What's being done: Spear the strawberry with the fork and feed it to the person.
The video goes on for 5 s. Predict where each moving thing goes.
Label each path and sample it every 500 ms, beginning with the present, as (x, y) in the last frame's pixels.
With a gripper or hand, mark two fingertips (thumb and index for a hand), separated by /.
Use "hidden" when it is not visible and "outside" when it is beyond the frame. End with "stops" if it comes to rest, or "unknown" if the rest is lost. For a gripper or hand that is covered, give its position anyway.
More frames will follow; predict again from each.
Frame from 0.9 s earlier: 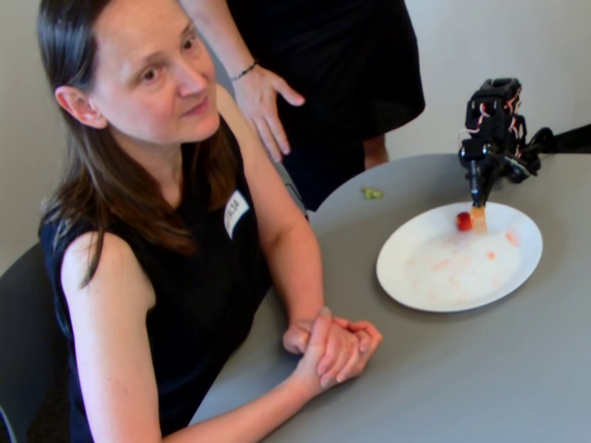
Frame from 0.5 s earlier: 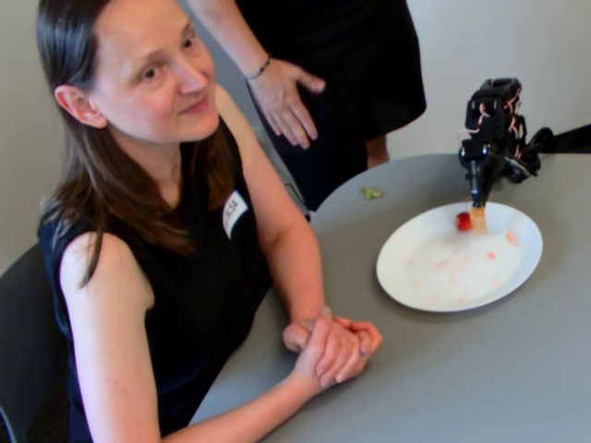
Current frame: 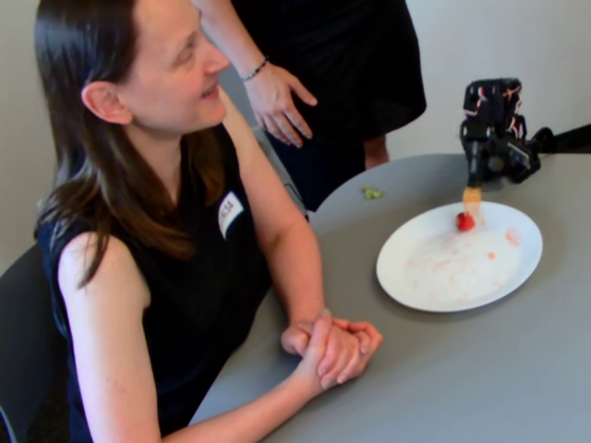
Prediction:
red strawberry: (464, 221) (464, 221) (464, 221) (464, 221) (464, 221) (464, 221) (464, 222) (464, 223) (455, 195) (439, 147) (381, 33)
wooden fork: (473, 190) (439, 110) (410, 124) (397, 158) (412, 180) (428, 183) (448, 190) (452, 205) (446, 178) (433, 129) (389, 19)
black robot gripper: (469, 187)/(477, 187) (437, 104)/(444, 109) (407, 119)/(416, 123) (395, 153)/(403, 157) (408, 179)/(416, 180) (424, 183)/(432, 183) (444, 189)/(452, 190) (448, 205)/(456, 205) (442, 176)/(450, 178) (431, 126)/(439, 128) (393, 13)/(400, 23)

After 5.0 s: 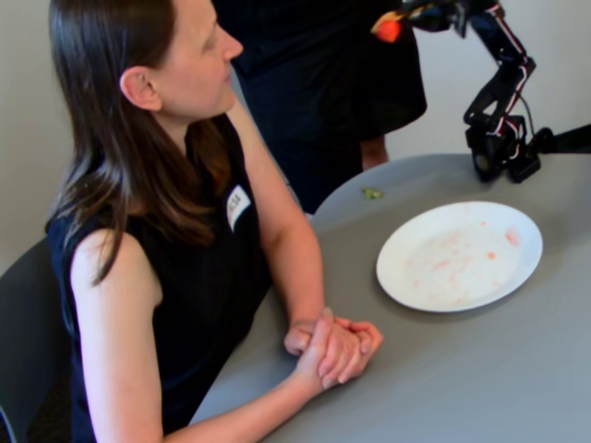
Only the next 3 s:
red strawberry: (388, 30) (287, 62) hidden hidden hidden hidden hidden
wooden fork: (395, 17) (306, 48) (280, 50) (278, 42) (298, 26) (427, 1) (474, 5)
black robot gripper: (400, 11)/(406, 20) (302, 43)/(306, 55) (276, 46)/(279, 58) (275, 38)/(279, 49) (279, 26)/(283, 37) outside outside
bystander's hand at far right: outside (583, 16)/(573, 52) (584, 13)/(576, 43) (586, 10)/(579, 32) (589, 4)/(587, 25) outside outside

